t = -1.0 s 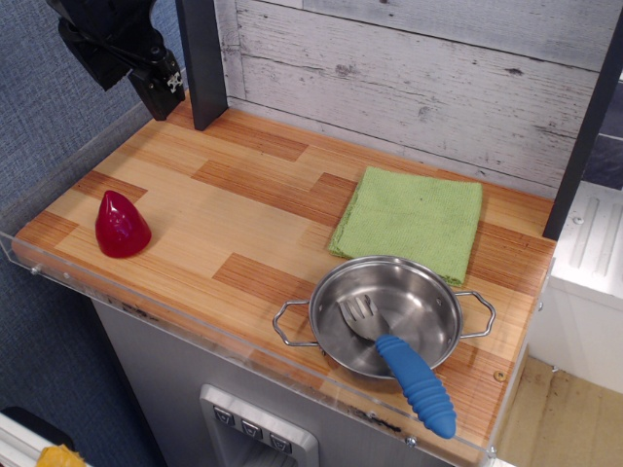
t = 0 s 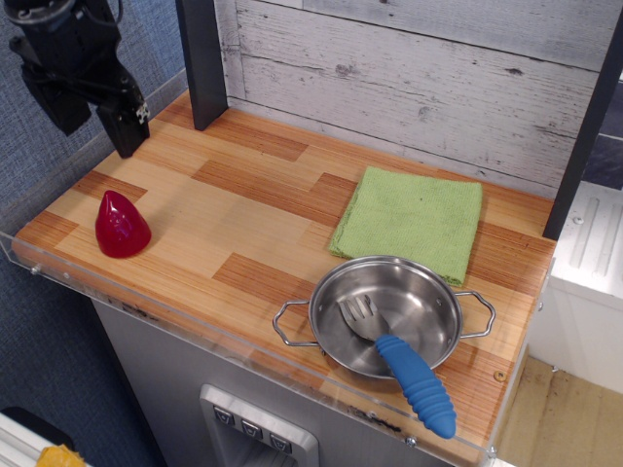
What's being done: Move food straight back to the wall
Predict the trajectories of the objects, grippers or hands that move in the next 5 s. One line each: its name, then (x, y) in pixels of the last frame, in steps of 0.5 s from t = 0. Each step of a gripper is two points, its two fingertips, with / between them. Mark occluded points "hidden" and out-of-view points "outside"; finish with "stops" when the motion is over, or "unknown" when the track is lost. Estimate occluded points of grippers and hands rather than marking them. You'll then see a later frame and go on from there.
red cone-shaped toy food: (121, 227) (121, 227) (121, 227) (119, 225) (119, 225) (112, 198) (134, 154) (196, 123) (244, 128) (261, 130) (265, 130)
black robot gripper: (69, 133)/(126, 156) (68, 178)/(123, 201) (74, 212)/(128, 236) (83, 219)/(129, 241) (89, 224)/(129, 243) (80, 200)/(123, 219) (103, 158)/(147, 174) (166, 127)/(214, 138) (218, 134)/(265, 143) (234, 134)/(279, 144) (238, 134)/(285, 146)

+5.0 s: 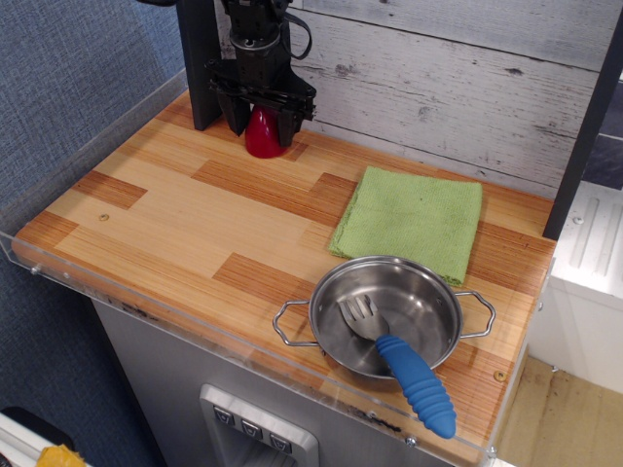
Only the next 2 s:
black robot gripper: (238, 134)/(285, 146) (234, 129)/(288, 141) (224, 106)/(280, 124) (246, 113)/(304, 138) (281, 150)/(344, 180)

